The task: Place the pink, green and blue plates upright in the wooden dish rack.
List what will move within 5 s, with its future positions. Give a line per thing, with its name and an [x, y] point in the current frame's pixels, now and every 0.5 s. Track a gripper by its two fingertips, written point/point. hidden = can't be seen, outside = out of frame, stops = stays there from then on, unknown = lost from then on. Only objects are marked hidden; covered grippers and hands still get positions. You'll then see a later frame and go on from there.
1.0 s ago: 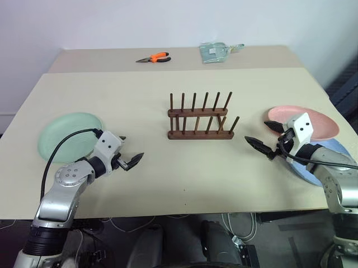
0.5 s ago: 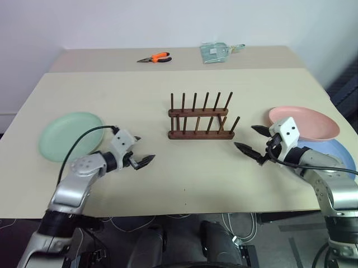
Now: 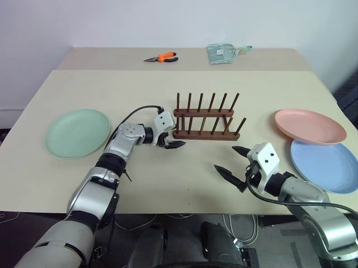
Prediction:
wooden dish rack: [207, 120] [209, 135] [211, 142] [210, 137] [210, 123] stops
pink plate: [310, 127] [308, 125] [309, 126] [307, 126] [309, 125] [307, 124] [286, 60] [262, 67] [250, 87] [244, 104] [248, 104]
green plate: [78, 133] [75, 135] [77, 134] [77, 135] [77, 135] [76, 136] [77, 135] [77, 135] [73, 137] [74, 136] [88, 122]
left gripper: [177, 126]/[186, 143] [182, 149]/[186, 158] [183, 161]/[186, 166] [189, 158]/[191, 160] [186, 149]/[188, 150] [201, 150]/[203, 152] [196, 151]/[197, 152] [159, 142]/[162, 143] [101, 127]/[107, 127] [34, 132]/[44, 130] [71, 130]/[73, 136]
right gripper: [232, 147]/[214, 165] [251, 157]/[234, 176] [243, 164]/[235, 173] [240, 156]/[237, 158] [265, 137]/[261, 138] [311, 134]/[309, 138] [283, 83]/[278, 83] [262, 69]/[251, 78] [253, 56]/[234, 81] [216, 73]/[198, 108] [194, 101]/[181, 132]

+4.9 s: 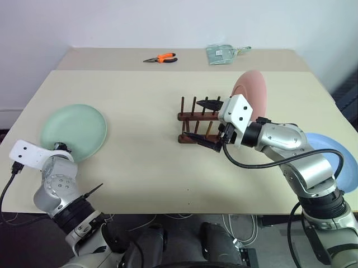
pink plate: [248, 104] [245, 104] [242, 103] [245, 104] [241, 103] [246, 104] [244, 104] [246, 104] [247, 104] [241, 104] [241, 103]
green plate: [73, 133] [145, 75] [171, 76] [205, 47] [216, 76] [216, 104] [216, 104] [218, 104] [218, 104] [213, 104] [213, 104]
blue plate: [326, 162] [322, 160] [319, 159] [323, 161] [320, 159] [322, 160] [322, 160] [315, 125] [266, 12] [211, 58] [189, 102]
left gripper: [60, 143]/[63, 150] [113, 78]/[116, 82] [140, 66]/[142, 69] [114, 104]/[131, 107] [163, 151]/[173, 162] [176, 146]/[186, 157] [191, 154]/[199, 167] [185, 152]/[193, 164] [160, 138]/[170, 148] [148, 134]/[159, 142] [145, 132]/[157, 140]
right gripper: [196, 102]/[182, 132] [185, 98]/[176, 132] [177, 109]/[178, 115] [203, 72]/[199, 74] [218, 82]/[213, 83] [260, 56]/[242, 65] [298, 154]/[281, 162] [303, 122]/[298, 127] [277, 7]/[270, 7] [217, 40]/[211, 41] [193, 61]/[186, 61]

